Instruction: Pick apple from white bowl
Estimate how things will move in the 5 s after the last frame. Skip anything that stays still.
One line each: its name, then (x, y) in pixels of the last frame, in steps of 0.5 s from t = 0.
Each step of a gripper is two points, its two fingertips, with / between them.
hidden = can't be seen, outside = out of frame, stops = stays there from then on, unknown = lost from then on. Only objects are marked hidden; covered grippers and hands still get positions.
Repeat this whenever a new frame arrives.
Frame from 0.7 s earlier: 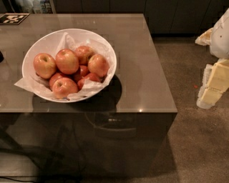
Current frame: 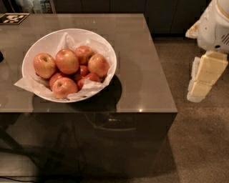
robot gripper: (194, 99)/(187, 35) (176, 85)/(165, 19) (157, 70)/(142, 3) (146, 65)/(134, 0) (121, 61)/(108, 6) (112, 58)/(100, 6) (101, 60)/(90, 12) (89, 63)/(80, 20) (80, 68)/(75, 29) (75, 75)/(74, 38) (73, 78)/(72, 42)

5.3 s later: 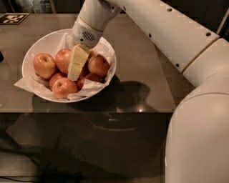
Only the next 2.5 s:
red-yellow apple: (67, 61) (68, 62) (68, 62) (67, 61) (65, 56) (60, 41)
robot gripper: (72, 79)/(72, 44) (70, 76)/(71, 50) (70, 74)/(71, 53) (70, 73)/(70, 51) (68, 69)/(68, 46) (65, 55)/(64, 30)

